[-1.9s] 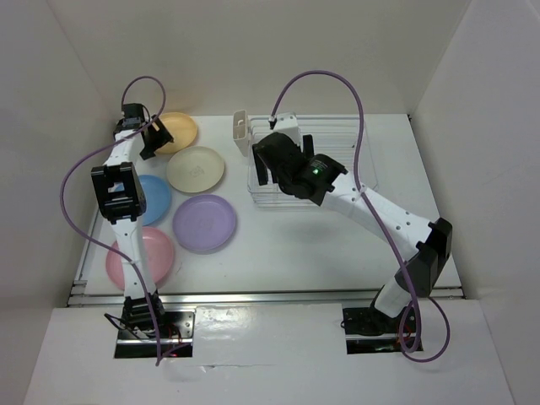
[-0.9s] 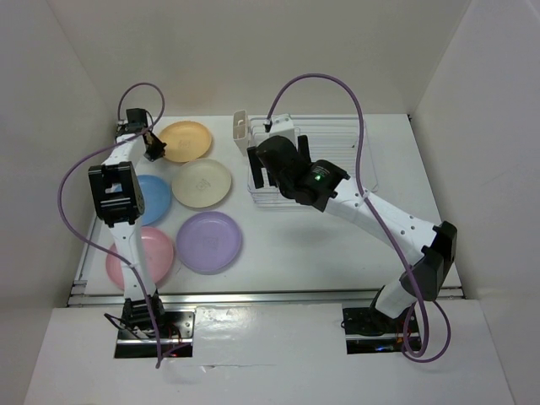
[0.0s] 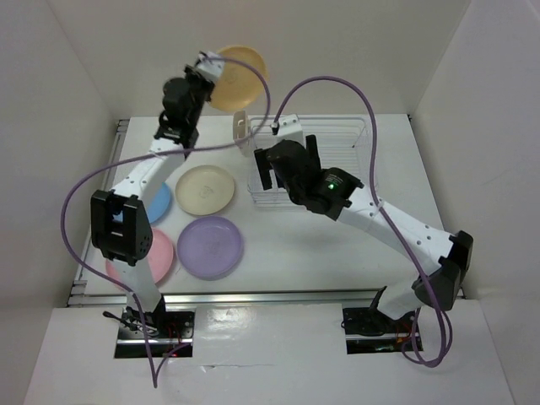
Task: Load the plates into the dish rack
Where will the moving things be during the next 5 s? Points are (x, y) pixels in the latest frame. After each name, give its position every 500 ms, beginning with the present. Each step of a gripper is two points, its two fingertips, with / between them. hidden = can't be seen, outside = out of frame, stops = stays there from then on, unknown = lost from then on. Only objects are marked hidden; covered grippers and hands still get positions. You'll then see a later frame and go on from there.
yellow plate: (235, 78) (273, 109) (285, 112) (285, 119) (286, 111) (287, 109) (287, 122) (288, 128) stops
robot's left gripper: (204, 66)/(204, 66) (248, 86)/(248, 86) (271, 93)/(271, 93) (270, 99)/(270, 99) (272, 92)/(272, 92) (274, 90)/(274, 90) (275, 103)/(275, 103) (273, 111)/(275, 116) (271, 116)/(281, 134) (233, 98)/(254, 115) (168, 152)/(190, 158)
robot's right gripper: (268, 170)/(301, 160) (273, 174)/(306, 165) (280, 181)/(313, 171) (277, 179)/(309, 170) (277, 179)/(309, 169) (279, 179)/(312, 169) (282, 180)/(313, 169) (282, 180)/(313, 169) (287, 186)/(318, 176) (278, 182)/(308, 170) (279, 179)/(310, 169)

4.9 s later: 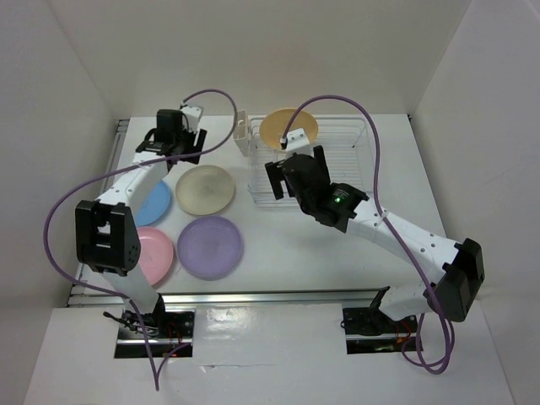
cream plate: (205, 190) (205, 190) (201, 187) (197, 181) (197, 179) (197, 179) (197, 179) (204, 176) (203, 154) (197, 124) (229, 101)
robot's left gripper: (177, 146)/(198, 153) (182, 170)/(200, 178) (181, 166)/(197, 173) (178, 166)/(193, 172) (177, 165)/(191, 170) (170, 152)/(185, 159) (175, 160)/(189, 165) (184, 164)/(188, 165) (192, 161)/(192, 161) (168, 106)/(168, 106) (192, 79)/(192, 79)

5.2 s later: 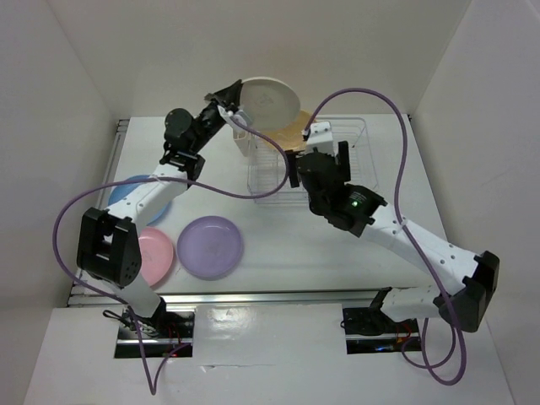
cream plate: (268, 103) (289, 113) (290, 108) (290, 123) (290, 121) (289, 122) (290, 134) stops
robot's left gripper: (241, 80)/(241, 80) (271, 89)/(271, 89) (279, 84)/(279, 84) (282, 101)/(282, 101) (281, 100)/(281, 100) (282, 102)/(282, 102) (283, 111)/(287, 124) (274, 110)/(280, 126) (130, 104)/(148, 105) (119, 181)/(134, 178) (112, 183)/(126, 179)
robot's right gripper: (301, 163)/(335, 158) (356, 139)/(396, 148) (346, 142)/(386, 148) (332, 140)/(371, 143) (323, 139)/(362, 139) (321, 138)/(359, 137) (320, 138)/(358, 137) (316, 148)/(353, 147) (318, 155)/(354, 154) (323, 157)/(359, 157) (326, 162)/(362, 162)

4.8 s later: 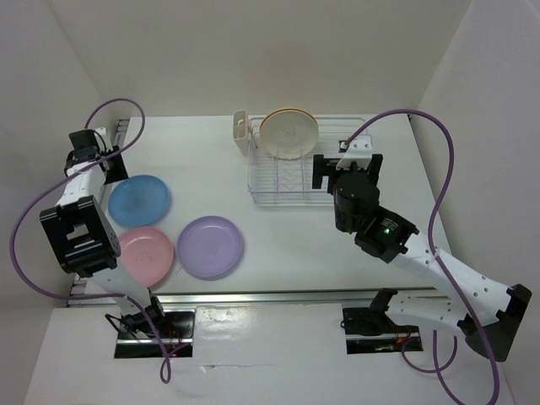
blue plate: (139, 201) (139, 201) (139, 201) (151, 189) (169, 180) (180, 178) (189, 120) (261, 107) (293, 111) (293, 121) (291, 131)
robot's left gripper: (111, 180)/(125, 176) (108, 194)/(121, 189) (107, 202)/(121, 197) (121, 195)/(125, 193) (145, 186)/(149, 185) (155, 181)/(155, 181) (158, 109)/(158, 109) (250, 93)/(250, 93) (273, 87)/(273, 87) (281, 103)/(281, 103) (282, 108)/(282, 108)
robot's right gripper: (322, 161)/(359, 161) (328, 163)/(364, 164) (327, 165)/(363, 167) (325, 167)/(361, 168) (325, 167)/(361, 168) (325, 167)/(361, 168) (320, 167)/(356, 167) (319, 164)/(355, 165) (329, 167)/(365, 169) (332, 168)/(368, 170) (325, 169)/(360, 169)

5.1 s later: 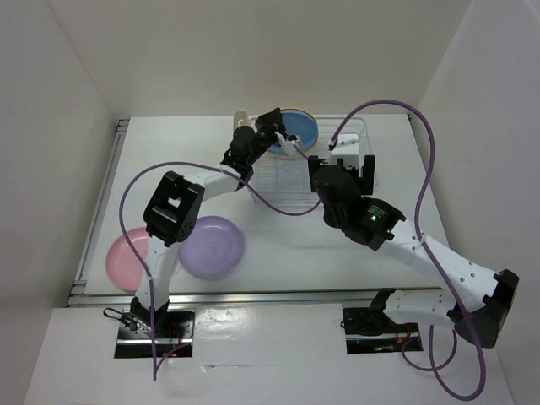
purple plate: (210, 247) (210, 247) (210, 247) (210, 247) (210, 247) (210, 247) (210, 247) (214, 247) (219, 231) (203, 167) (263, 125)
robot's left gripper: (279, 109)/(280, 112) (261, 111)/(271, 125) (223, 120)/(241, 134) (160, 168)/(180, 175) (191, 196)/(206, 201) (179, 226)/(194, 234) (181, 226)/(193, 232) (193, 229)/(196, 231) (195, 217)/(195, 217) (177, 151)/(177, 151) (235, 112)/(235, 112)
robot's right gripper: (325, 169)/(360, 168) (324, 167)/(359, 168) (301, 155)/(336, 152) (310, 166)/(344, 162) (314, 167)/(349, 161) (310, 172)/(344, 163) (319, 178)/(353, 171) (319, 180)/(353, 173) (320, 180)/(354, 173) (319, 180)/(353, 174) (317, 177)/(351, 173)

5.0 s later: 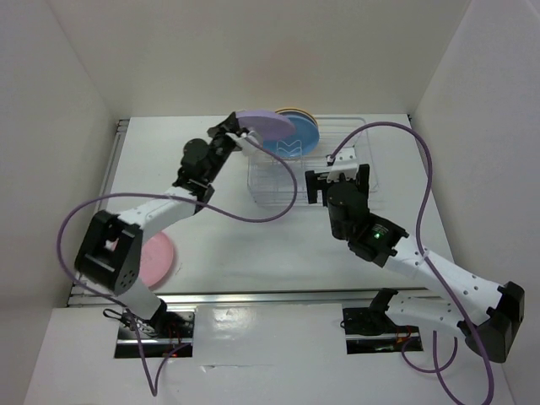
purple plate: (263, 125) (289, 120) (289, 126) (294, 128) (293, 131) (291, 147) (290, 141) stops
robot's left gripper: (235, 112)/(235, 112) (263, 110)/(263, 110) (265, 117)/(265, 117) (270, 118)/(270, 118) (268, 126)/(268, 126) (259, 142)/(267, 151) (256, 134)/(269, 149) (199, 119)/(221, 131) (152, 202)/(173, 213) (146, 223)/(170, 231) (144, 216)/(166, 223)
robot's right gripper: (317, 177)/(351, 173) (333, 180)/(367, 181) (333, 183)/(367, 184) (333, 184)/(367, 184) (333, 184)/(367, 185) (333, 185)/(367, 185) (330, 185)/(365, 186) (312, 183)/(345, 180) (308, 188)/(340, 182) (312, 196)/(344, 190) (313, 196)/(345, 190)

